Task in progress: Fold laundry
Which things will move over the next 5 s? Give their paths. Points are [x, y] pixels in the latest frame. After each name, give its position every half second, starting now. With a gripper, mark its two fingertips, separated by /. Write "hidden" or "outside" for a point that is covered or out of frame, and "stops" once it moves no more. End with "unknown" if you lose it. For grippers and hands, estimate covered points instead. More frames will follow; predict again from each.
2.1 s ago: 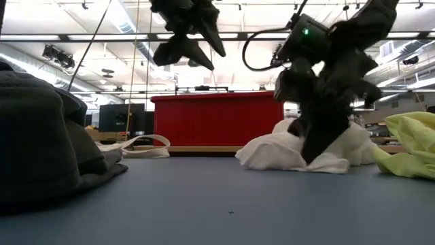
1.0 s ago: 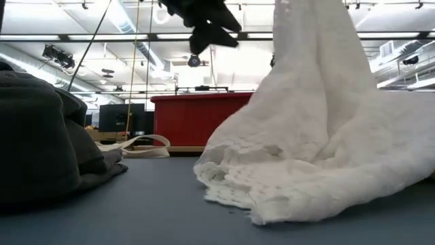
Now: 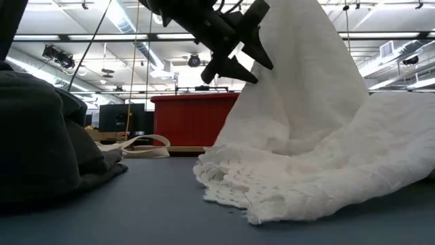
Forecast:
white lace garment: [316, 133] [315, 133] [302, 128] [243, 101] [198, 79] [184, 72] [170, 65] [183, 75] [274, 110] [268, 142] [268, 142]
robot's left gripper: [257, 79]/[272, 66] [250, 94]/[260, 89] [237, 53]/[237, 53] outside outside outside outside outside outside [228, 25]/[231, 9] [123, 110]/[129, 103]
robot's right gripper: outside outside outside outside outside [280, 2]/[281, 2] outside [285, 37]/[285, 37] [347, 71]/[349, 75] [282, 61]/[289, 67] [234, 98]/[243, 104]

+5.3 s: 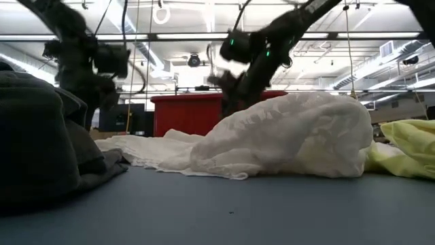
white lace garment: [268, 142] [268, 142] [268, 142] [310, 144] [326, 145] [320, 146] [310, 147] [302, 148] stops
robot's left gripper: [79, 142]/[86, 137] [54, 163]/[65, 160] [61, 157]/[68, 156] [53, 160]/[56, 160] [150, 94]/[151, 92] [190, 64]/[191, 63] [175, 81]/[176, 80] [208, 109]/[208, 109] [199, 159]/[199, 159] [189, 159]/[189, 159] [185, 160]/[185, 160]
robot's right gripper: [218, 128]/[227, 133] [296, 141]/[299, 145] [223, 121]/[228, 125] [328, 164]/[326, 164] [304, 99]/[304, 101] [249, 149]/[250, 149] [218, 141]/[219, 141] [278, 128]/[278, 128] [405, 140]/[405, 139] [299, 126]/[299, 126] [402, 139]/[402, 139]

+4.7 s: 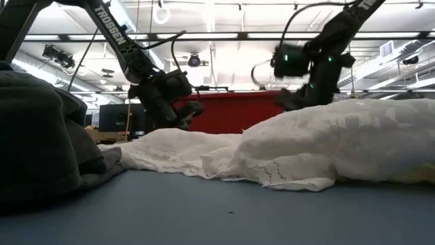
white lace garment: [302, 148] [302, 148] [302, 148] [299, 150] [285, 150] [270, 151] [258, 152] [258, 152] [258, 152] [261, 153] [264, 153]
robot's left gripper: [188, 159]/[188, 159] [185, 160]/[185, 160] [213, 124]/[213, 124] [200, 145]/[200, 145] [200, 140]/[200, 140] [199, 158]/[199, 158] [190, 148]/[190, 148] [200, 98]/[200, 98] [192, 101]/[192, 101] [155, 115]/[150, 110] [154, 162]/[149, 164]
robot's right gripper: [301, 152]/[301, 152] outside [313, 132]/[314, 132] [331, 157]/[331, 157] [306, 120]/[306, 120] [354, 164]/[355, 164] [322, 136]/[322, 136] [382, 130]/[382, 130] outside [337, 86]/[327, 99] [330, 175]/[315, 171]

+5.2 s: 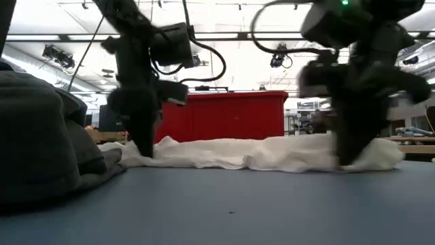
white lace garment: [265, 154] [276, 88] [230, 140] [217, 157] [217, 157] [258, 159] [258, 159] [258, 151] [256, 157] stops
robot's left gripper: [151, 161]/[150, 161] [169, 11]/[168, 10] outside [209, 68]/[214, 54] [197, 148]/[201, 143] [170, 156]/[175, 152] [215, 145]/[218, 140] [136, 156]/[136, 156] [152, 138]/[152, 138] [219, 123]/[220, 123] [218, 119]/[218, 119]
robot's right gripper: [345, 175]/[342, 175] outside outside [353, 35]/[350, 51] [345, 163]/[346, 164] [297, 138]/[298, 138] [312, 113]/[312, 114] [334, 128]/[334, 129] [415, 156]/[415, 156] [306, 109]/[306, 109] [270, 153]/[271, 153]

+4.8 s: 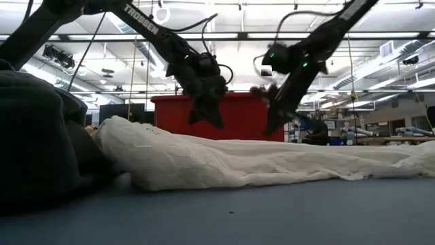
white lace garment: [255, 159] [255, 159] [258, 158] [266, 158] [285, 157] [285, 157] [274, 156] [301, 151] [300, 163] [299, 166] [292, 165]
robot's left gripper: [222, 126]/[222, 126] [214, 111]/[214, 111] [204, 116]/[204, 116] [208, 123]/[209, 123] [210, 153]/[210, 153] [169, 173]/[169, 173] [163, 152]/[164, 152] [172, 160]/[172, 160] [174, 152]/[174, 152] [233, 116]/[233, 116] [213, 155]/[213, 155]
robot's right gripper: [264, 135]/[264, 135] [274, 152]/[274, 152] [264, 125]/[265, 125] [290, 160]/[290, 160] [391, 159]/[391, 159] [332, 110]/[332, 110] [264, 127]/[264, 127] [321, 152]/[321, 152] [432, 78]/[432, 78] [300, 124]/[301, 124] [281, 123]/[281, 124]

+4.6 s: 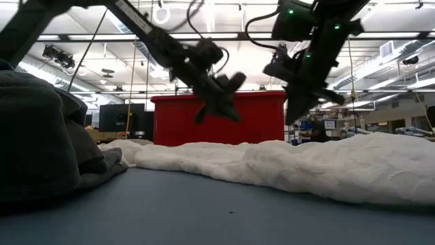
white lace garment: [299, 166] [291, 165] [282, 164] [279, 164] [279, 164] [279, 162] [279, 161] [279, 160] [279, 160] [279, 154] [282, 154]
robot's left gripper: [240, 118]/[240, 118] [197, 158]/[197, 158] [126, 156]/[126, 156] [160, 142]/[160, 142] [192, 146]/[192, 146] [203, 143]/[203, 143] [202, 148]/[202, 148] [213, 146]/[214, 146] [218, 144]/[218, 144] [220, 142]/[220, 142] [168, 123]/[168, 122]
robot's right gripper: [289, 125]/[290, 125] [281, 123]/[281, 124] [303, 135]/[303, 135] [263, 119]/[264, 119] [355, 145]/[355, 145] [322, 115]/[322, 115] [360, 162]/[360, 162] [331, 125]/[331, 125] [292, 154]/[292, 154] [343, 147]/[343, 147] [318, 99]/[324, 104]

